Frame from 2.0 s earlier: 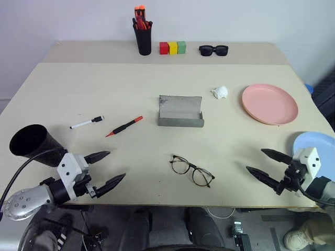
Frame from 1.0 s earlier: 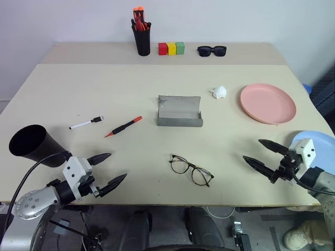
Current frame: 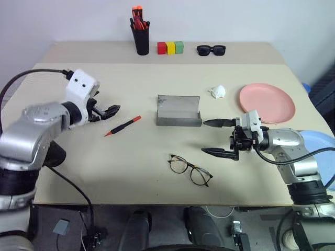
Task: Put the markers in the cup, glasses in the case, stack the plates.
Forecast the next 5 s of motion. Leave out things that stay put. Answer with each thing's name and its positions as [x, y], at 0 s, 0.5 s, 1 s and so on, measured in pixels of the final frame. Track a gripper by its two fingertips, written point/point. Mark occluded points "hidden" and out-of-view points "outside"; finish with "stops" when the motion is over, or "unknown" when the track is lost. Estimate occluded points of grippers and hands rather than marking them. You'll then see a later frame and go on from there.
red and black marker: [124, 127] [124, 127] [124, 127] [124, 127] [124, 127] [124, 128] [107, 88] [71, 39] hidden hidden hidden
left gripper: [99, 92]/[120, 106] [116, 108]/[130, 123] [113, 117]/[124, 133] [119, 112]/[129, 130] [120, 119]/[128, 133] [119, 127]/[122, 130] [104, 89]/[109, 92] [69, 45]/[76, 47] [12, 123]/[13, 121] [0, 137]/[0, 135] [1, 128]/[2, 125]
right gripper: [203, 123]/[201, 149] [198, 121]/[196, 146] [195, 120]/[193, 145] [195, 119]/[193, 144] [195, 121]/[193, 146] [197, 124]/[194, 149] [197, 122]/[194, 145] [196, 119]/[193, 142] [189, 120]/[188, 142] [186, 122]/[185, 144] [185, 120]/[184, 144]

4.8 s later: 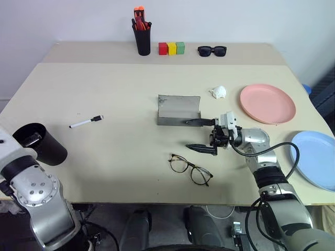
red and black marker: hidden hidden [14, 126] [19, 124] [22, 124] hidden hidden hidden hidden [18, 146] [19, 146]
white marker with black cap: [87, 122] [87, 122] [87, 122] [87, 122] [87, 122] [86, 123] [80, 123] [78, 124] [80, 123] stops
left gripper: [0, 131]/[0, 128] [2, 125]/[6, 122] [7, 122]/[13, 118] [15, 126]/[22, 121] [13, 125]/[33, 117] [1, 97]/[44, 88] [25, 43]/[65, 56] [63, 63]/[91, 76] [57, 87]/[72, 107] [74, 111]/[82, 130] [76, 116]/[83, 129]
right gripper: [186, 122]/[185, 145] [183, 116]/[182, 141] [181, 113]/[180, 139] [181, 113]/[179, 140] [181, 113]/[179, 140] [181, 112]/[179, 138] [176, 105]/[173, 131] [174, 101]/[171, 127] [177, 105]/[173, 130] [178, 106]/[173, 131] [179, 108]/[174, 133]

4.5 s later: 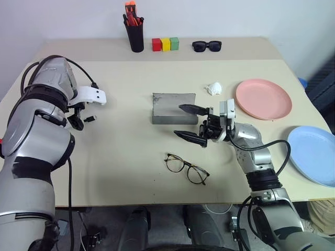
red and black marker: [18, 146] [19, 146] [20, 145] [25, 141] [21, 144] [20, 145] hidden [26, 141] [26, 141] hidden hidden
white marker with black cap: [80, 123] [81, 124] [82, 126] [94, 122] [124, 84] [94, 65] [38, 92] [11, 123] hidden hidden hidden
left gripper: [74, 111]/[82, 130] [76, 116]/[83, 129] [79, 120]/[84, 129] [93, 119]/[97, 124] [123, 81]/[129, 83] [92, 64]/[99, 65] [31, 87]/[38, 84] [3, 113]/[6, 108] [0, 132]/[0, 127] [0, 138]/[1, 133] [2, 139]/[8, 131]
right gripper: [178, 106]/[173, 131] [179, 108]/[174, 133] [180, 110]/[176, 134] [181, 111]/[177, 135] [189, 113]/[183, 136] [191, 118]/[187, 139] [189, 121]/[187, 143] [189, 118]/[188, 142] [187, 117]/[187, 140] stops

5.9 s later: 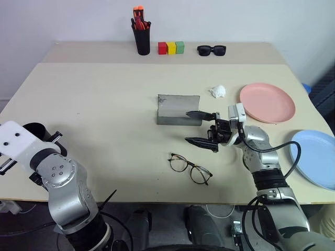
grey glasses case: [180, 110] [180, 110] [180, 110] [180, 110] [180, 110] [179, 108] [177, 110] [173, 116] [170, 123] [166, 125] [164, 126]
left gripper: [0, 146]/[21, 128] [9, 130]/[42, 112] [44, 96]/[82, 94] [105, 89]/[124, 100] [155, 92]/[157, 111] [161, 105]/[163, 118] [164, 116]/[165, 125] [161, 124]/[162, 131] [157, 132]/[159, 137] [153, 136]/[155, 141] [151, 138]/[153, 143]
right gripper: [185, 113]/[185, 139] [186, 114]/[185, 139] [192, 113]/[188, 137] [212, 115]/[201, 135] [229, 116]/[213, 133] [228, 115]/[211, 131] [228, 115]/[211, 131] [228, 117]/[211, 133] [229, 119]/[212, 135] stops

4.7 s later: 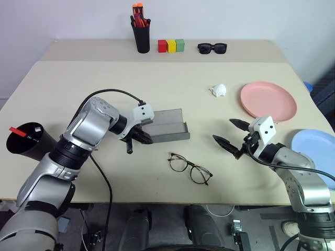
tortoiseshell eyeglasses: [191, 168] [191, 168] [191, 168] [191, 168] [191, 168] [191, 168] [191, 168] [188, 169] [188, 171] [187, 171] [181, 173]
left gripper: [150, 138]/[152, 143] [151, 138]/[153, 143] [150, 138]/[152, 143] [151, 130]/[154, 149] [163, 121]/[165, 143] [169, 145]/[168, 169] [153, 156]/[153, 183] [150, 164]/[150, 191] stops
right gripper: [229, 119]/[213, 135] [227, 121]/[211, 137] [226, 117]/[210, 134] [227, 120]/[211, 138] [223, 137]/[212, 157] [202, 156]/[200, 180] [196, 157]/[198, 179] [192, 164]/[197, 185] [190, 163]/[197, 185] [190, 170]/[200, 192] [185, 170]/[195, 192]

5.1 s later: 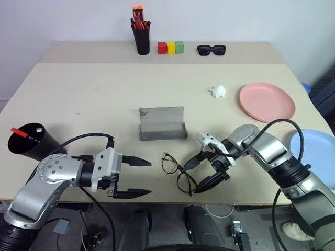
tortoiseshell eyeglasses: [180, 174] [176, 176] [176, 176] [176, 176] [176, 176] [172, 182] [166, 192] [165, 192] [163, 183] stops
left gripper: [152, 165]/[152, 191] [153, 166]/[152, 192] [154, 166]/[153, 193] [155, 164]/[154, 190] [155, 164]/[154, 190] [155, 164]/[154, 190] [155, 164]/[154, 190] [156, 161]/[156, 187] [156, 160]/[156, 186] stops
right gripper: [183, 169]/[194, 192] [180, 170]/[190, 193] [177, 167]/[186, 191] [178, 162]/[186, 185] [180, 168]/[188, 192] [180, 176]/[187, 193] [181, 186]/[183, 190] [182, 178]/[184, 181] [186, 164]/[188, 167] [187, 174]/[189, 182] [179, 159]/[183, 184]

